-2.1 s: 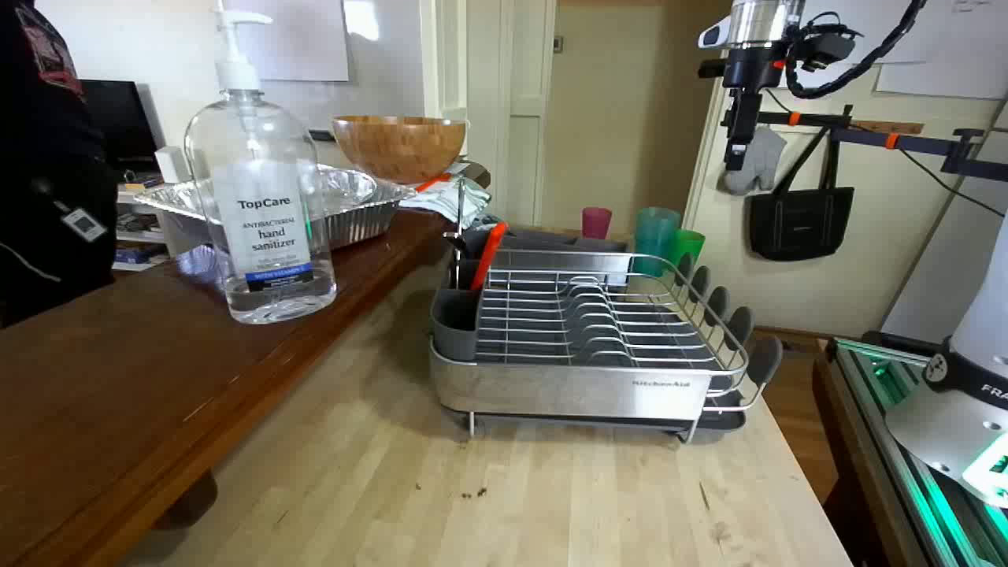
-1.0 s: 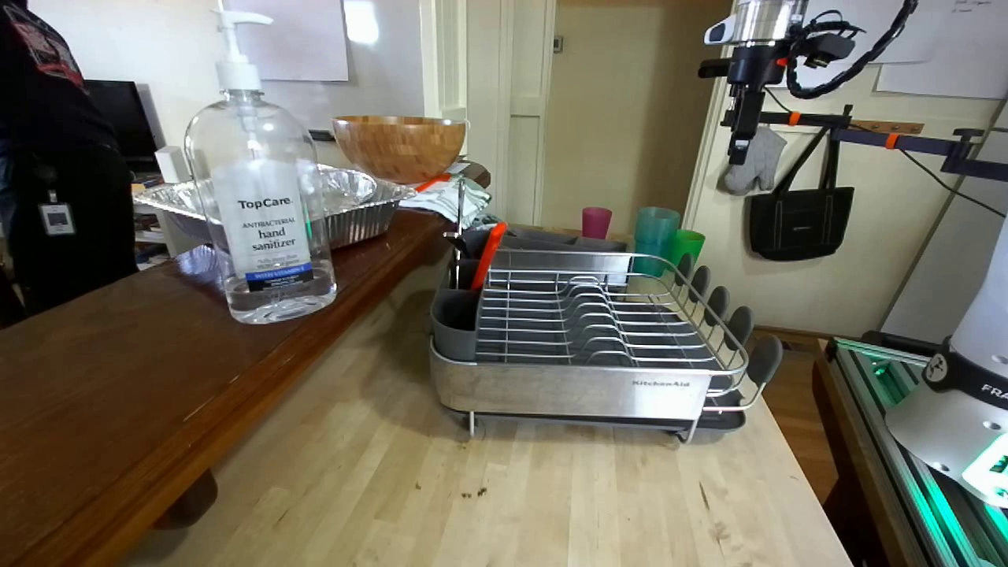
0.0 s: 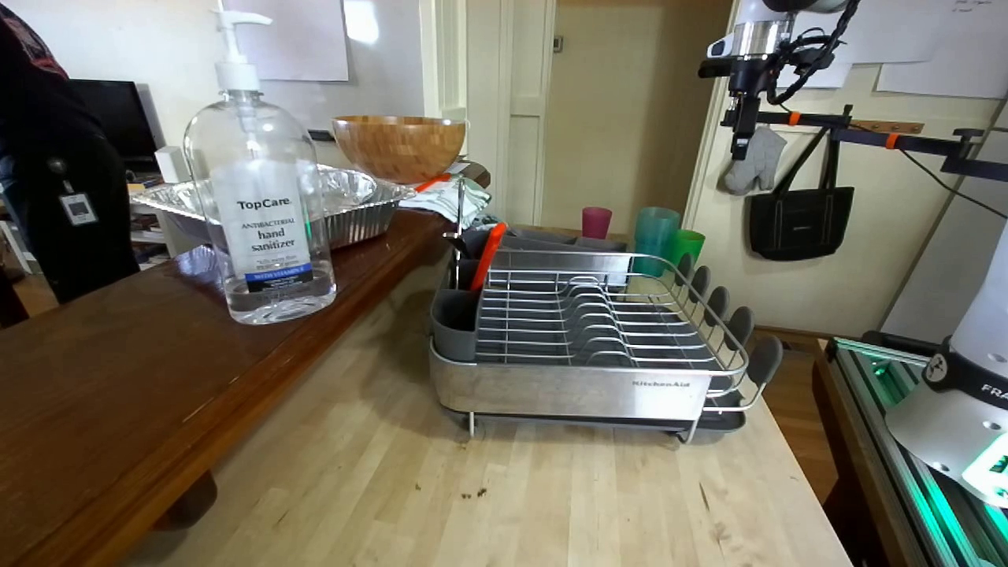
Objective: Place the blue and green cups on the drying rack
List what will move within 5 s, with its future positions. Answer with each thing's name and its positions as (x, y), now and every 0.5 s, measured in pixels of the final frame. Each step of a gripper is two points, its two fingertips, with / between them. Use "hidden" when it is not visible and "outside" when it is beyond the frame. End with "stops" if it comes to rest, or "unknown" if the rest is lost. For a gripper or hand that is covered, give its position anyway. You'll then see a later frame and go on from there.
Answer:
translucent blue-green cup: (655, 241) (655, 241) (655, 241) (655, 241) (655, 241) (655, 241) (658, 237) (661, 225) (648, 216) (616, 212) (595, 205)
gripper: (737, 154)/(739, 161) (721, 153)/(723, 162) (694, 179)/(697, 192) (688, 185)/(692, 199) (677, 207)/(690, 219) (661, 224)/(675, 234) (664, 232)/(668, 236) (677, 217)/(678, 218) (667, 206)/(668, 207) (639, 202)/(641, 204) (622, 196)/(625, 198)

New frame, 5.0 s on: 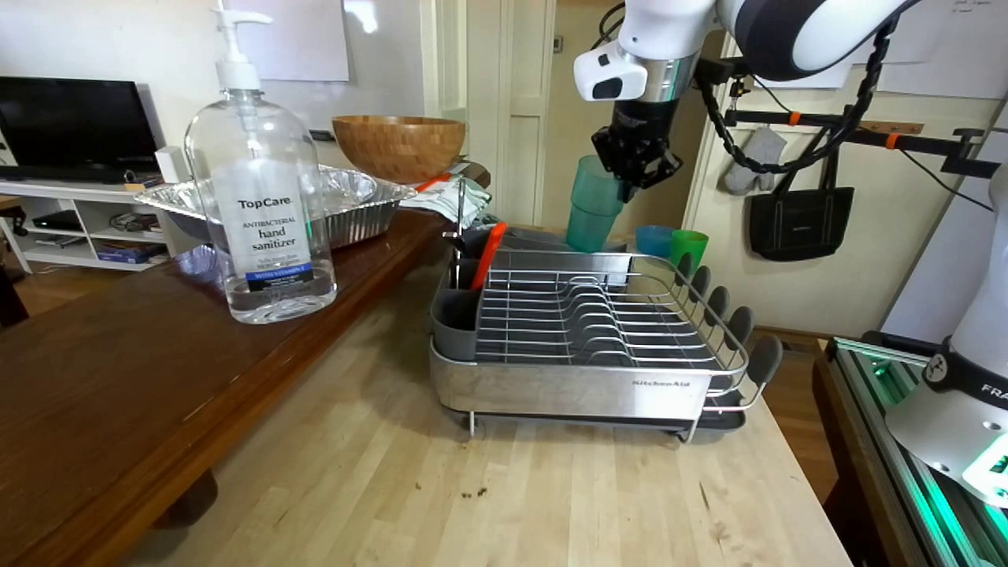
translucent blue-green cup: (595, 205) (594, 203) (561, 205) (533, 216) (550, 233) (558, 236) (539, 253) (525, 253) (529, 272) (538, 300) (544, 305)
gripper: (622, 196)/(625, 198) (620, 194)/(623, 196) (585, 196)/(589, 197) (559, 216)/(563, 219) (587, 235)/(590, 237) (595, 229)/(598, 232) (568, 257)/(571, 260) (544, 251)/(555, 257) (528, 246)/(571, 266) (545, 212)/(601, 240) (568, 194)/(626, 221)

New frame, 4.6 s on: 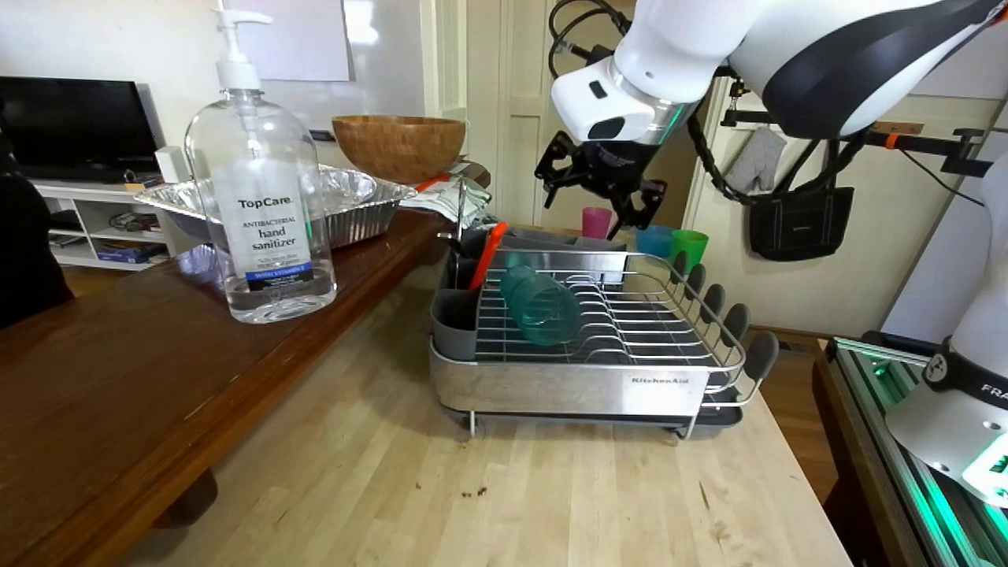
gripper: (549, 204)/(606, 233) (580, 189)/(637, 215) (647, 165)/(693, 186) (665, 171)/(706, 189) (703, 177)/(734, 192) (709, 194)/(729, 207) (705, 196)/(723, 208) (709, 200)/(718, 211) (697, 220)/(702, 231) (691, 225)/(694, 237) (691, 227)/(695, 239)

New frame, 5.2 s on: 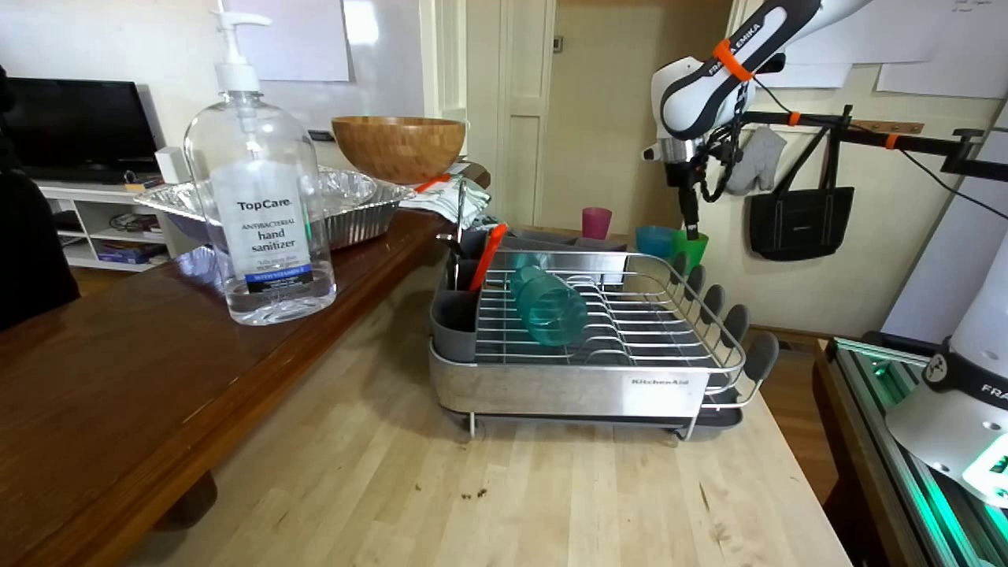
bright green cup: (687, 254) (687, 254) (687, 254) (687, 254) (685, 250) (681, 217) (681, 188) (699, 172) (714, 171) (686, 182) (629, 205)
gripper: (691, 226)/(695, 239) (692, 230)/(696, 243) (692, 233)/(696, 245) (691, 235)/(695, 247) (689, 233)/(692, 243) (682, 199)/(695, 209) (664, 168)/(694, 181) (710, 154)/(732, 162) (714, 159)/(735, 166) (694, 155)/(719, 162) (610, 177)/(645, 184)

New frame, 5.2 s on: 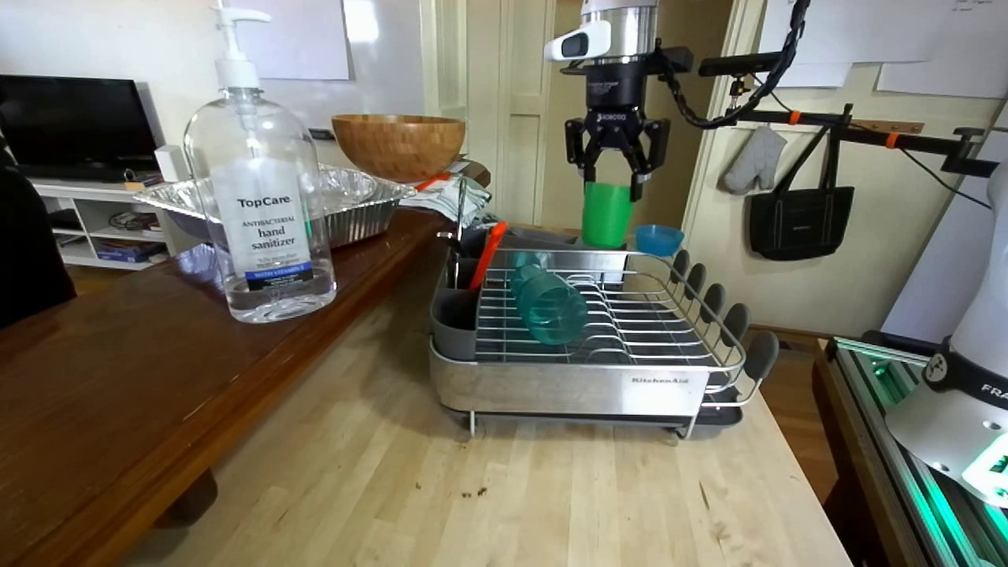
translucent blue-green cup: (550, 304) (550, 304) (550, 304) (550, 304) (539, 301) (527, 297) (517, 296) stops
bright green cup: (606, 214) (600, 217) (547, 263) (530, 295) (562, 292) (598, 286) (623, 271) (664, 236) (663, 237) (640, 257) (617, 277)
gripper: (592, 195)/(633, 201) (584, 194)/(628, 198) (524, 234)/(577, 243) (501, 265)/(558, 276) (524, 287)/(581, 291) (572, 269)/(620, 268) (584, 261)/(629, 257) (646, 218)/(691, 208) (640, 219)/(684, 212) (625, 213)/(666, 209) (589, 260)/(635, 255)

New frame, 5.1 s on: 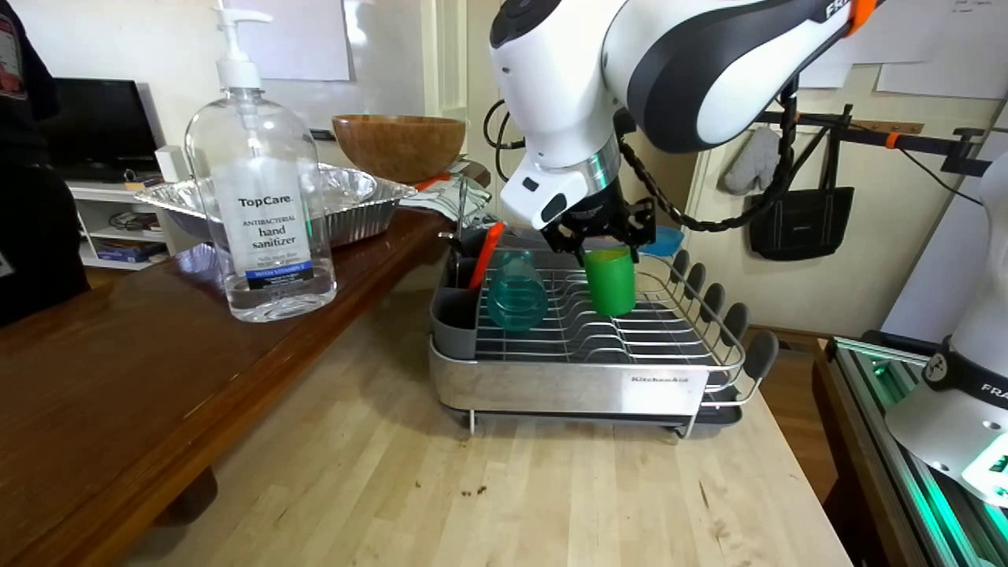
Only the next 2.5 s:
bright green cup: (611, 282) (608, 285) (628, 260) (636, 248) (630, 271) (636, 291)
gripper: (585, 261)/(631, 257) (584, 262)/(630, 263) (619, 230)/(662, 232) (619, 222)/(659, 227) (611, 247)/(651, 252) (616, 255)/(670, 258)

